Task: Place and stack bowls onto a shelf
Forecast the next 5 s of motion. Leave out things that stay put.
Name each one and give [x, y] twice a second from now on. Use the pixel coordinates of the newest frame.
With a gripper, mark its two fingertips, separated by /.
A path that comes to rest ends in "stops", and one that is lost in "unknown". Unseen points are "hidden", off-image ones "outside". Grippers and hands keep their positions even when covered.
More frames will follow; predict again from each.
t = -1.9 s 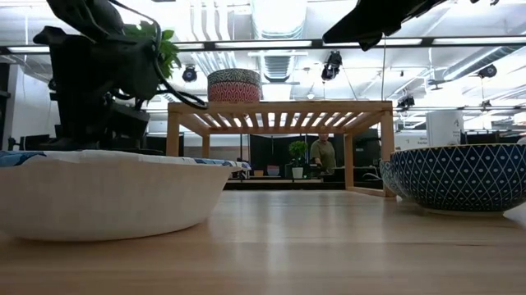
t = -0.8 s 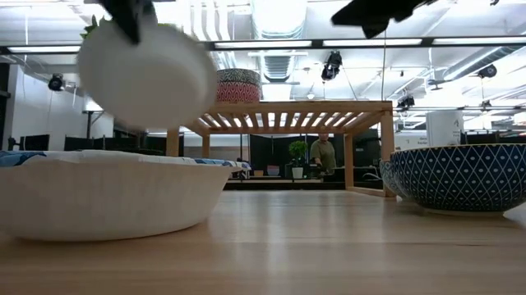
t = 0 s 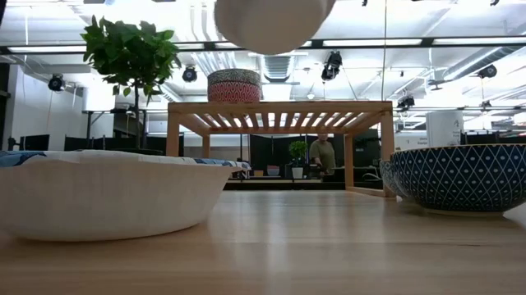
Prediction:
white paper bowl with blue pattern: [275, 13] [297, 39] [302, 55] [308, 71] [312, 78] [317, 86] [320, 94] [318, 96] stops
robot's left gripper: outside [288, 28]/[288, 28] [303, 55]/[303, 55] [309, 65]/[309, 65] [314, 68]/[314, 68] [313, 77]/[313, 77] [307, 82]/[309, 86] [279, 65]/[281, 65] [251, 9]/[252, 5] outside outside
robot's right gripper: outside outside outside outside outside outside outside outside [367, 24]/[367, 24] [348, 66]/[348, 66] [334, 89]/[334, 89]

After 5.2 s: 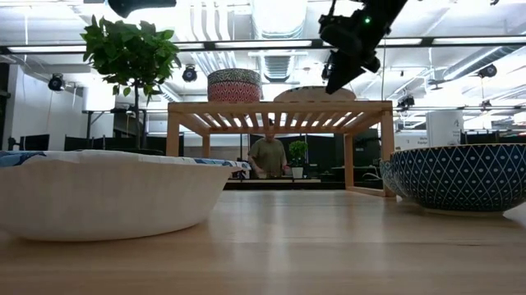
navy diamond-patterned ceramic bowl: [463, 179] [463, 179] [463, 179] [463, 179] [463, 179] [447, 163] [428, 142] [338, 74] [253, 11] [238, 7] [238, 34]
robot's left gripper: [174, 2]/outside [175, 22]/[175, 16] [170, 35]/[170, 30] [168, 40]/[168, 36] [165, 45]/[165, 41] stops
robot's right gripper: [325, 91]/[325, 91] [326, 63]/[326, 63] [358, 55]/[358, 55] [413, 97]/[414, 97] [417, 127]/[430, 132] [421, 175]/[431, 175] [408, 143]/[409, 143] [310, 12]/[310, 13] outside [250, 20]/[250, 20] [250, 45]/[250, 45]

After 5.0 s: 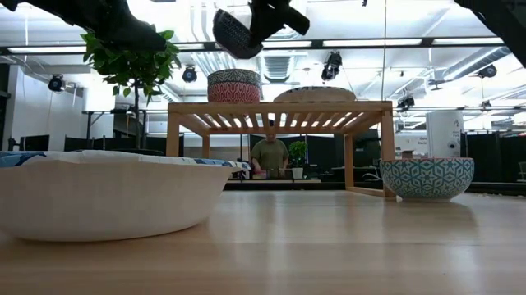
navy diamond-patterned ceramic bowl: [238, 34] [240, 48] [241, 60] [240, 62] [237, 68] [235, 69] [235, 69] [235, 69] [235, 69] [235, 69] hidden
robot's left gripper: [164, 46]/[164, 43] [165, 47]/[164, 44] [165, 47]/[164, 44] [165, 47]/[164, 44] [165, 47]/[164, 44] [164, 47]/[164, 44] [164, 49]/[163, 46] [163, 50]/[163, 47] [163, 50]/[163, 47] [161, 55]/[161, 52] [159, 60]/[158, 58]
robot's right gripper: [250, 45]/[250, 45] [253, 57]/[252, 57] [255, 67]/[254, 67] [255, 69]/[254, 68] [255, 69]/[252, 67] [254, 66]/[252, 63] [253, 63]/[252, 60] [246, 29]/[248, 29] outside/[228, 8] [223, 78]/[244, 92] [226, 159]/[249, 165]

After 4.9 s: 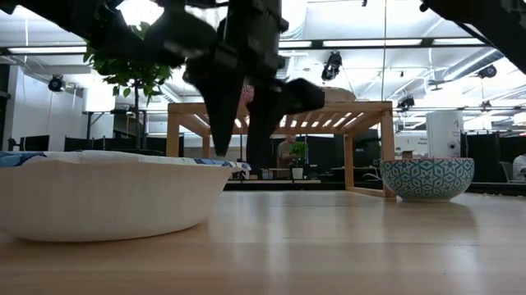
white paper bowl with blue pattern: [104, 194] [101, 195] [90, 194] [144, 121] [245, 0] [311, 18] [324, 73] [316, 83] [317, 83] [318, 85] [320, 88]
robot's right gripper: [228, 151]/[251, 158] [214, 167]/[235, 173] [211, 168]/[212, 169] [210, 93]/[211, 93] outside [341, 7]/[341, 7] [351, 57]/[351, 57] [342, 69]/[342, 69] [342, 69]/[342, 69] [337, 67]/[343, 69] [332, 65]/[345, 69]

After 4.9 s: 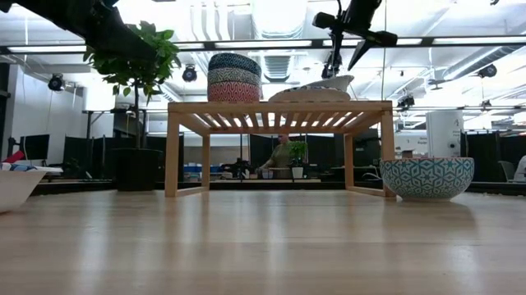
white paper bowl with blue pattern: [321, 88] [319, 88] [316, 91] [312, 93] stops
white paper bowl with blue pattern: [3, 188] [3, 188] [3, 188] [3, 188] [3, 188] [3, 188] [4, 188] [5, 188] [69, 163] [160, 120] [211, 97]
robot's left gripper: [156, 58]/[155, 55] [156, 58]/[155, 55] [156, 58]/[155, 55] [153, 63]/[152, 61] [152, 64]/[152, 60] [105, 93]/[97, 79] [55, 156]/[28, 141] [44, 193]/[17, 190] [88, 159]/[87, 159] [190, 76]/[190, 76] [200, 96]/[200, 96]
robot's right gripper: [332, 66]/[345, 70] [339, 70]/[347, 71] [341, 88]/[342, 88] [340, 51]/[341, 51] [323, 33]/[323, 33] [323, 66]/[323, 67] [325, 74]/[325, 74] [326, 76]/[326, 76] [310, 59]/[311, 60] [284, 46]/[285, 47] [268, 44]/[279, 57]

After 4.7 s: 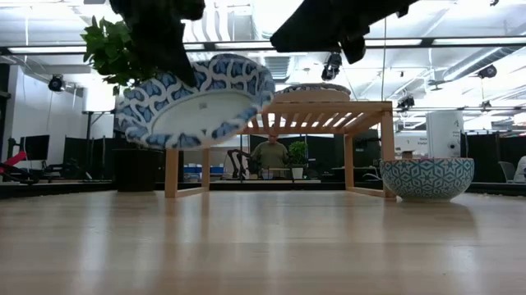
white paper bowl with blue pattern: [195, 102] [222, 93] [249, 84] [269, 68] [285, 46] [299, 33] [304, 50] [309, 67] [309, 89] stops
robot's left gripper: [194, 83]/[194, 83] [208, 94]/[208, 94] [229, 73]/[229, 73] [238, 61]/[239, 59] [233, 40]/[233, 31] [208, 10]/outside outside outside outside outside [179, 5]/outside
robot's right gripper: [273, 42]/[276, 46] [267, 47]/[279, 61] [268, 51]/[275, 60] [271, 55]/[271, 55] [276, 56]/[276, 56] [308, 14]/[308, 14] [327, 42]/[327, 42] [318, 72]/[318, 73] [316, 72]/[322, 78] [304, 37]/[309, 45] [301, 6]/[307, 18]

